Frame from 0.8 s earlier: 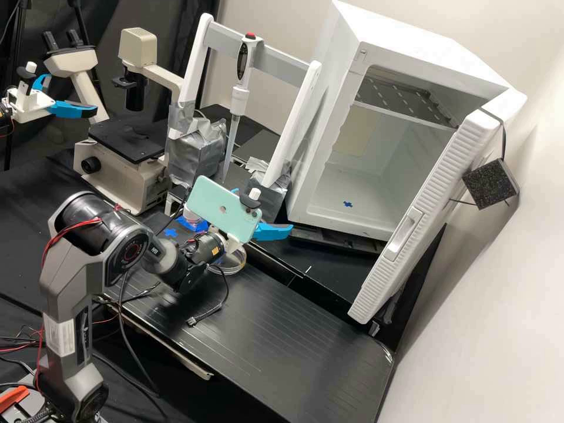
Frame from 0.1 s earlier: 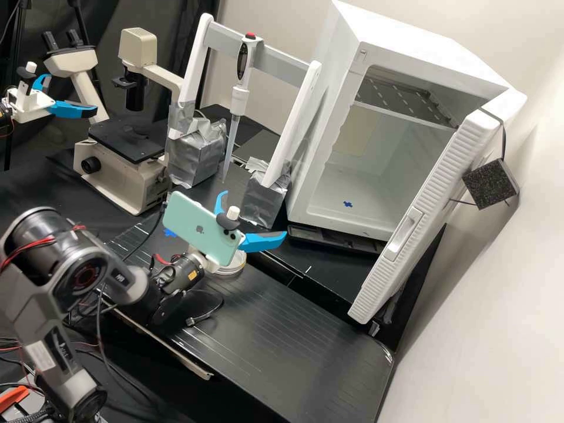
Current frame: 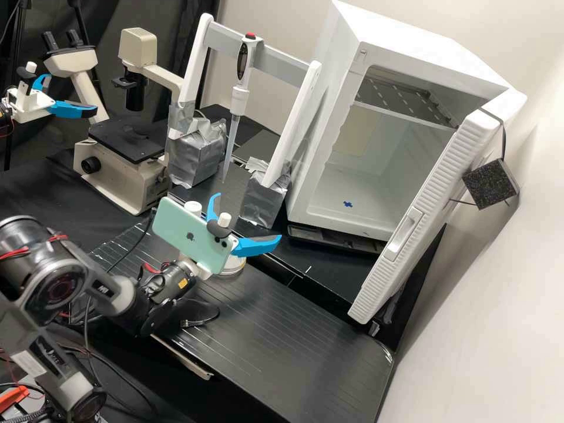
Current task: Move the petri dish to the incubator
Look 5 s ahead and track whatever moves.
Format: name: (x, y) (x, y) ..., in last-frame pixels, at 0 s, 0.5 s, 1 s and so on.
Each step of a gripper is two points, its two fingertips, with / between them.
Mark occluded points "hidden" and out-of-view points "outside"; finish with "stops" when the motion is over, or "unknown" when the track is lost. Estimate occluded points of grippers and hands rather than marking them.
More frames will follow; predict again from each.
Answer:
clear petri dish: (225, 256) (225, 256) (225, 256) (225, 256) (225, 256) (226, 256) (230, 256) (233, 257) (236, 259) (240, 261) (256, 263)
robot's right gripper: (277, 240)/(219, 198) (256, 247)/(190, 212) (255, 268)/(191, 234) (257, 268)/(195, 233) (262, 272)/(200, 237) (257, 264)/(211, 240) (258, 265)/(213, 241) (260, 267)/(216, 241) (263, 270)/(220, 242) (264, 271)/(220, 243) (280, 280)/(239, 243)

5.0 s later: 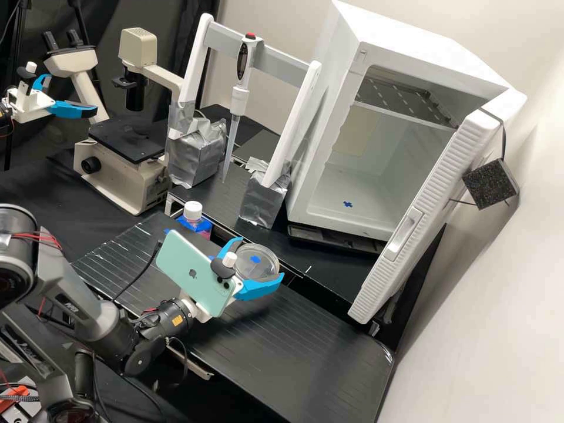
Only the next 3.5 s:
clear petri dish: (256, 263) (297, 253) (348, 218) (351, 211) (355, 204) stops
robot's right gripper: (280, 280)/(239, 243) (315, 273)/(279, 233) (368, 236)/(331, 198) (392, 219)/(357, 185) (382, 210)/(346, 182) (384, 218)/(335, 182) (379, 222)/(330, 187) (378, 235)/(326, 197)

